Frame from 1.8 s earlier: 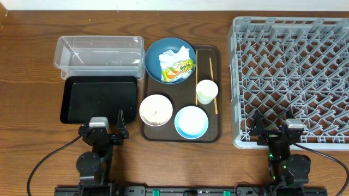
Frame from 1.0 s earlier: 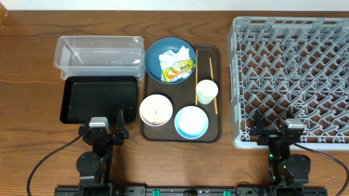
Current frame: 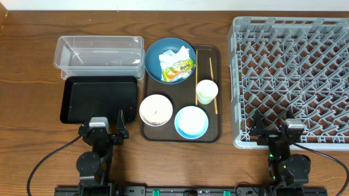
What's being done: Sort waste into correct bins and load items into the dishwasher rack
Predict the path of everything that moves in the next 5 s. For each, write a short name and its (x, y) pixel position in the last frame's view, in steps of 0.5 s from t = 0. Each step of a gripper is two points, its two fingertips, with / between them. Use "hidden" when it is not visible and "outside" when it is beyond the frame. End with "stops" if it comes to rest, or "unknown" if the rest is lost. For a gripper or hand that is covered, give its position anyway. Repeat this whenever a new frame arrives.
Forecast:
robot's left gripper: (95, 112)/(120, 111) (95, 112)/(120, 111) (95, 112)/(120, 111) (95, 112)/(120, 111) (95, 112)/(120, 111) (95, 112)/(120, 111) (95, 112)/(121, 111) (104, 110)/(129, 112) (100, 84)/(126, 85) (127, 55)/(152, 58) (152, 54)/(174, 61)
robot's right gripper: (257, 110)/(286, 111) (257, 110)/(286, 111) (257, 110)/(286, 111) (257, 110)/(286, 111) (257, 110)/(286, 111) (257, 110)/(286, 111) (258, 109)/(288, 109) (253, 107)/(283, 102) (245, 80)/(275, 70) (241, 59)/(269, 50) (240, 64)/(268, 56)

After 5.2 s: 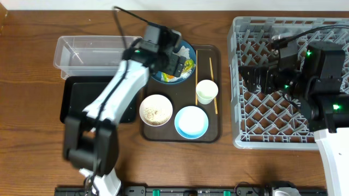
crumpled white napkin: (176, 62) (176, 62) (176, 62) (172, 63) (157, 57) (109, 50) (106, 58) (102, 62) (102, 62) (102, 62) hidden
yellow snack wrapper: (178, 70) (178, 70) (178, 71) (174, 67) (162, 58) (114, 47) (119, 54) (124, 59) (124, 59) (124, 59) hidden
robot's left gripper: (162, 57)/(183, 65) (165, 38)/(186, 48) (165, 57)/(184, 67) (174, 63)/(175, 63) (163, 37)/(163, 37) (102, 40)/(103, 40) (96, 51)/(111, 42) (82, 52)/(101, 41) (88, 69)/(111, 61) (88, 79)/(111, 72) (104, 81)/(128, 77)

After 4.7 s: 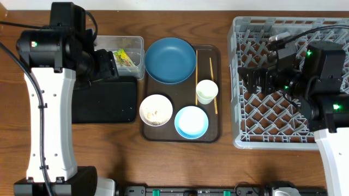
robot's left gripper: (91, 79)/(115, 73) (112, 81)/(136, 79) (123, 83)/(145, 81) (135, 81)/(156, 82) (148, 81)/(169, 85) (153, 81)/(173, 86) (154, 79)/(174, 84) (154, 79)/(174, 84) (155, 78)/(175, 83) (154, 80)/(174, 85) (170, 75)/(190, 79)

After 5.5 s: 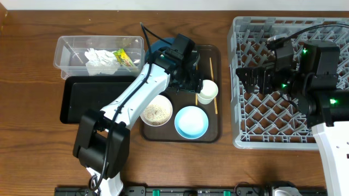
white cup: (207, 91) (207, 91) (206, 91) (204, 89) (198, 70) (197, 60) (197, 60) (196, 59) (197, 54) (198, 50) (199, 50)
robot's left gripper: (185, 84)/(202, 87) (188, 86)/(200, 87) (191, 88)/(202, 89) (194, 88)/(194, 88) (186, 65)/(186, 65) (189, 62)/(189, 62) (189, 62)/(189, 61) (189, 61)/(189, 61) (190, 55)/(190, 55) (191, 50)/(191, 49) (191, 50)/(191, 49)
robot's right gripper: (237, 71)/(263, 64) (237, 71)/(263, 64) (237, 72)/(263, 65) (237, 72)/(263, 65) (228, 66)/(250, 56) (214, 66)/(219, 51) (204, 71)/(206, 57) (194, 71)/(197, 58) (207, 66)/(208, 51) (208, 63)/(205, 49) (205, 64)/(202, 47)

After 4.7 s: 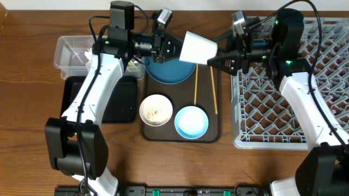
white cup: (198, 49) (200, 50) (201, 49) (205, 49) (225, 48) (243, 55) (256, 80) (262, 102) (257, 105) (254, 104) (254, 104)
robot's left gripper: (191, 50)/(191, 49) (193, 51)/(193, 51) (194, 51)/(194, 51) (193, 52)/(194, 50) (193, 51)/(194, 49) (166, 68)/(174, 65) (144, 74)/(153, 72) (142, 74)/(151, 72) stops
robot's right gripper: (207, 62)/(205, 47) (202, 63)/(200, 48) (203, 60)/(201, 43) (205, 56)/(204, 46) (248, 39)/(248, 35) (238, 62)/(245, 64) (257, 89)/(272, 90) (257, 99)/(272, 100) (249, 103)/(268, 104) (248, 95)/(273, 96) (223, 55)/(244, 54)

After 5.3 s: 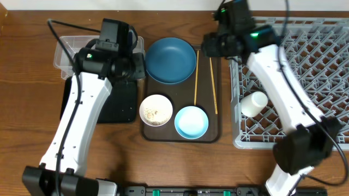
dark blue plate: (170, 60) (170, 60) (192, 47) (218, 30) (240, 16) hidden hidden hidden hidden (317, 53) (316, 53)
robot's left gripper: (132, 70)/(143, 68) (114, 75)/(130, 73) (110, 75)/(128, 72) (107, 75)/(131, 72) stops
robot's right gripper: (202, 47)/(217, 47) (190, 63)/(199, 63) (194, 66)/(194, 66) (203, 60)/(203, 60) (316, 14)/(316, 14) outside outside outside outside (323, 28)/(346, 14) (301, 19)/(333, 7)

